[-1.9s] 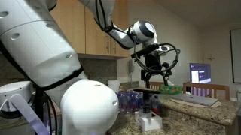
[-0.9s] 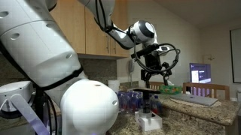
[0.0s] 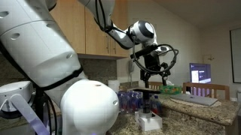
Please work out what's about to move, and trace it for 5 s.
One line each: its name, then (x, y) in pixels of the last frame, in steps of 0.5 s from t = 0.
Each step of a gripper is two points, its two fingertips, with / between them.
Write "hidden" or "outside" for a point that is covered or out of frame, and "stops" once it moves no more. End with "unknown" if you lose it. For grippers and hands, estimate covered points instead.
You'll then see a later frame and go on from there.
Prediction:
gripper: (165, 86)/(149, 88) (145, 83)/(136, 82) (144, 82)/(136, 81) (138, 82)/(134, 79) (135, 84)/(136, 81) (135, 84)/(136, 81) (134, 85)/(139, 81) (137, 88)/(144, 86) (138, 86)/(145, 84) (138, 90)/(145, 89) (138, 92)/(145, 92)

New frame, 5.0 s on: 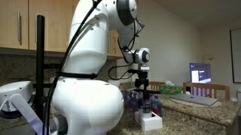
black remote control: (147, 91) (148, 89) (148, 88) (151, 86) (158, 83) (166, 81) (178, 87) (186, 96) (195, 108) (201, 121) (199, 126)
gripper: (138, 92)/(145, 92) (140, 95)/(144, 94) (141, 93)/(142, 93) (141, 91)/(142, 90) (147, 86)/(148, 86) (158, 85)/(158, 85) (169, 90)/(169, 90) (173, 100)/(174, 100) (182, 111)/(182, 111) (187, 126)/(188, 125) (185, 131)/(186, 131)

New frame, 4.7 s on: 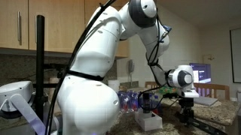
black remote control: (201, 126) (198, 126) (195, 127) (192, 128) (191, 129) (190, 131) (189, 132) (188, 132) (184, 133) (180, 133) (180, 133)
gripper: (187, 128)/(188, 128) (184, 131)/(185, 131) (183, 132)/(184, 131) (182, 132)/(184, 132) (182, 133)/(183, 133) outside outside outside outside/(184, 133) (178, 133)/(185, 133) (177, 120)/(183, 117)

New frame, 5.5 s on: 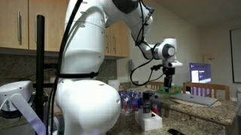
black spray can: (146, 104) (146, 104) (146, 104) (146, 104) (146, 104) (146, 104) (146, 104) (147, 103) (150, 102) (158, 102) (167, 102)
gripper: (167, 92)/(169, 88) (138, 77)/(138, 76) (138, 81)/(138, 82) (144, 86)/(146, 86) (146, 93)/(149, 91) (145, 93)/(150, 92) (144, 94)/(150, 93) (145, 97)/(148, 96) (147, 96)/(150, 94) (152, 89)/(155, 87) (163, 89)/(166, 87)

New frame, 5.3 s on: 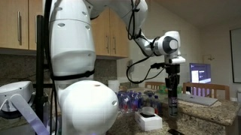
black spray can: (173, 101) (180, 112) (186, 123) (190, 127) (192, 126) (192, 125) (192, 119) (194, 111) (200, 115) (205, 121) (207, 125)
gripper: (172, 94)/(176, 92) (184, 106)/(188, 105) (187, 116)/(191, 115) (190, 120)/(194, 119) (192, 119)/(196, 118) (192, 117)/(196, 116) (192, 113)/(196, 112) (194, 102)/(198, 101) (201, 106)/(204, 103) (204, 112)/(207, 109) (205, 115)/(209, 112)

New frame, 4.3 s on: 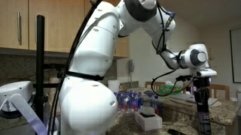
black spray can: (204, 119) (206, 124) (207, 126) (208, 128) stops
gripper: (202, 109)/(206, 107) (205, 114)/(209, 111) (206, 115)/(210, 112) (206, 116)/(210, 114) (205, 116)/(210, 112) (197, 103)/(203, 98) (160, 90)/(163, 86) (140, 103)/(144, 100) (139, 113)/(143, 110) (141, 110)/(146, 107) (139, 110)/(144, 108)

